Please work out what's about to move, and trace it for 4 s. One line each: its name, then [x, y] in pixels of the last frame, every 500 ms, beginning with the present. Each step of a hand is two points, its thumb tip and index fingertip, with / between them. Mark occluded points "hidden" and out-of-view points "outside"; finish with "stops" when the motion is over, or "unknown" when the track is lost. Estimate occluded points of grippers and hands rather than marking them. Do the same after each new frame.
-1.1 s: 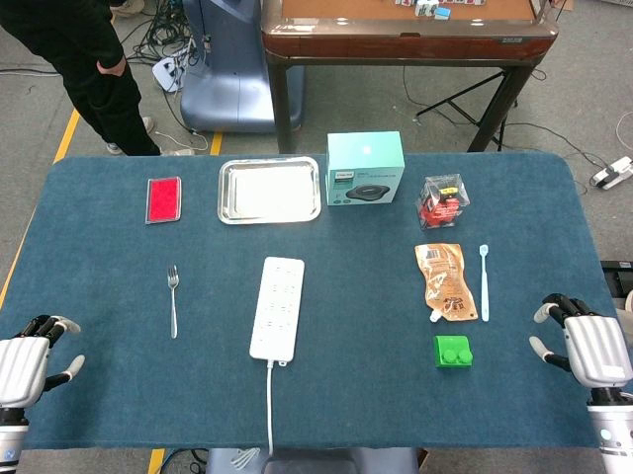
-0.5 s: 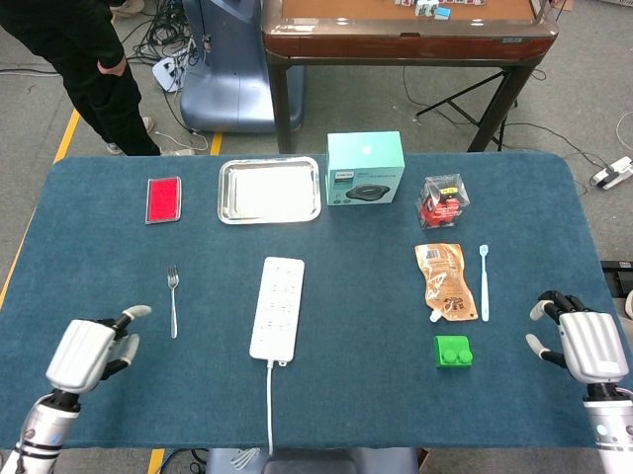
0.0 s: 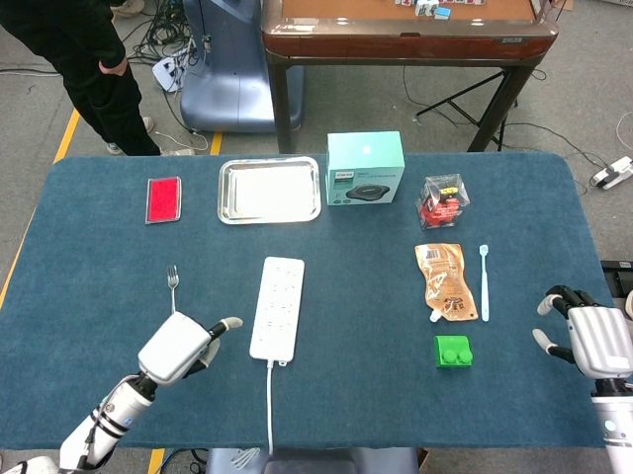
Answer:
left robot hand: [217, 343]/[240, 323] [245, 350]/[266, 333] [248, 350]/[267, 334] [250, 355]/[269, 338] [253, 355]/[273, 338] [254, 356]/[274, 340] [254, 353]/[273, 337] [245, 343]/[264, 326] [149, 319]/[164, 292]

